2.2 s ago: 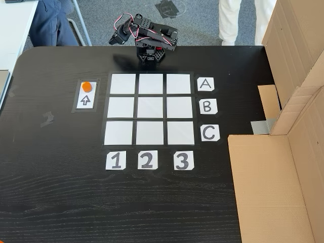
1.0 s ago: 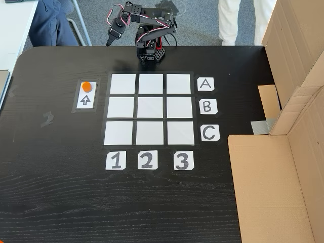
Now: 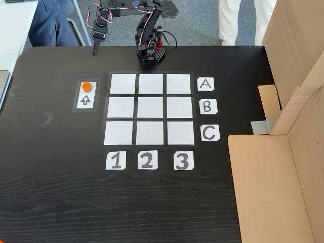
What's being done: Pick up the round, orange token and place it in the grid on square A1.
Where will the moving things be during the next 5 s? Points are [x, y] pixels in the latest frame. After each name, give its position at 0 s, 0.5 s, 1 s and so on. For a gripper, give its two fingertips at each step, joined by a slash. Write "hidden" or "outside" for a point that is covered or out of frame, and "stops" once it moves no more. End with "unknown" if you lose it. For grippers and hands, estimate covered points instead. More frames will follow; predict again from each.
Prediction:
gripper: [96, 47]/[95, 56] [92, 53]/[91, 64] [87, 60]/[86, 72] [84, 69]/[83, 81] [85, 77]/[86, 90] [87, 82]/[88, 95] [88, 84]/[89, 97] [88, 84]/[89, 94] [88, 85]/[89, 93] stops

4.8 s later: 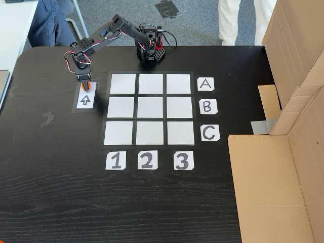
round orange token: [86, 86] [84, 80] [87, 72] [99, 66] [117, 67] [121, 72] [121, 77] [122, 79] stops
gripper: [87, 85]/[87, 91] [85, 79]/[85, 85] [84, 69]/[85, 75] [99, 64]/[100, 70] [118, 65]/[120, 70] [121, 70]/[123, 75] [120, 76]/[123, 81] [121, 78]/[124, 83] [121, 78]/[124, 83] [121, 78]/[126, 87] [119, 79]/[125, 89]

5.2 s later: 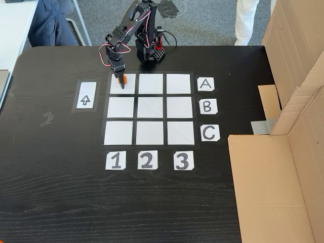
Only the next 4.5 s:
gripper: [117, 78]/[122, 89] [106, 72]/[111, 82] [90, 45]/[89, 55] [91, 16]/[86, 23] [100, 21]/[98, 25] [105, 29]/[103, 32] [108, 38]/[106, 40] [108, 43]/[107, 44] stops

